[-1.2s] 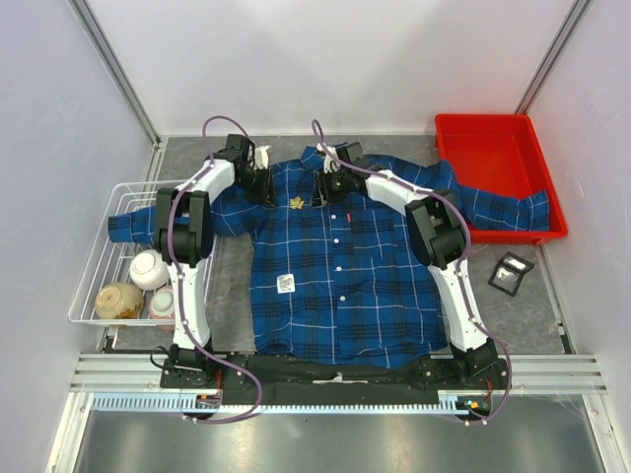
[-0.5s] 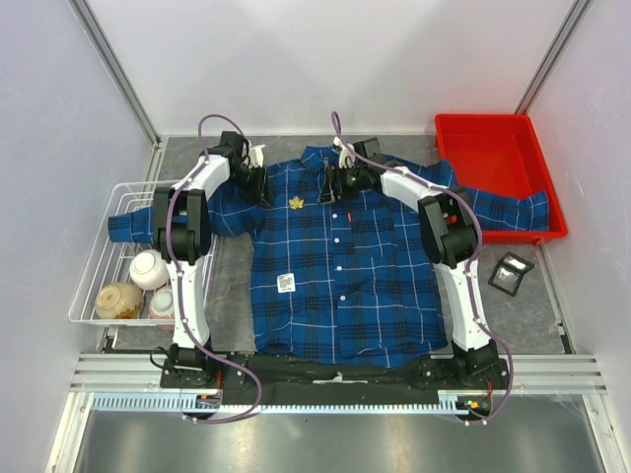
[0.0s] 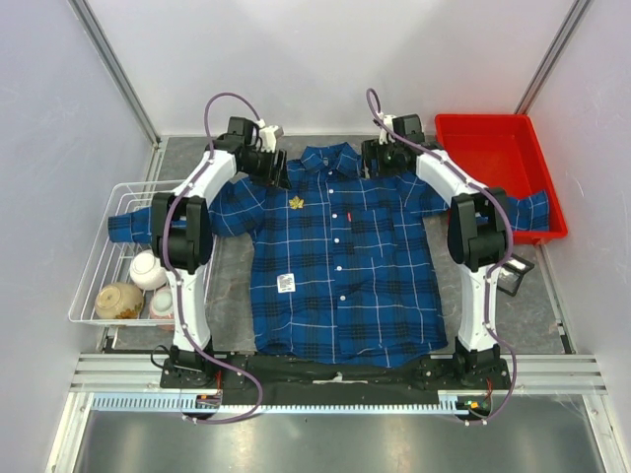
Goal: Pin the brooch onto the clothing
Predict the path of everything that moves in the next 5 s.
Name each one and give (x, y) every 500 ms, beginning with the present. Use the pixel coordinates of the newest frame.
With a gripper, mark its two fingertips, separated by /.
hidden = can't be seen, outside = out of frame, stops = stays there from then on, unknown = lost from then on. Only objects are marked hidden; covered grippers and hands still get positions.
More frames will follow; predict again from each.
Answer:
left gripper: (287, 189)/(290, 183) (280, 191)/(283, 185) (281, 182)/(284, 178) (278, 251)/(283, 250) (275, 316)/(283, 318) (280, 330)/(288, 332) (307, 333)/(316, 335) (327, 347)/(335, 348) (334, 342)/(343, 339) (335, 340)/(345, 335) (327, 344)/(335, 342)
right gripper: (366, 178)/(362, 172) (373, 190)/(370, 184) (372, 182)/(369, 177) (390, 233)/(381, 232) (405, 282)/(392, 284) (398, 292)/(388, 296) (406, 289)/(397, 294) (423, 287)/(416, 292) (427, 291)/(421, 296) (428, 292)/(422, 297) (430, 295)/(424, 300)

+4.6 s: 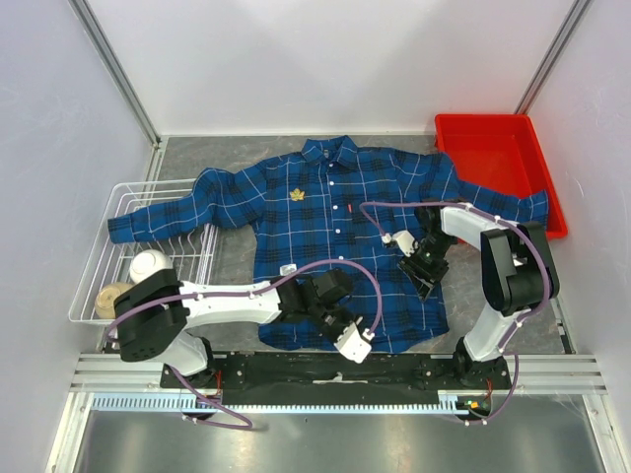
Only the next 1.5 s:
left gripper: (334, 340)/(343, 336) (324, 346)/(332, 345) (298, 285)/(309, 281) (272, 224)/(286, 217)
right gripper: (429, 295)/(423, 300) (431, 295)/(425, 300) (421, 258)/(413, 255) (411, 221)/(401, 210)

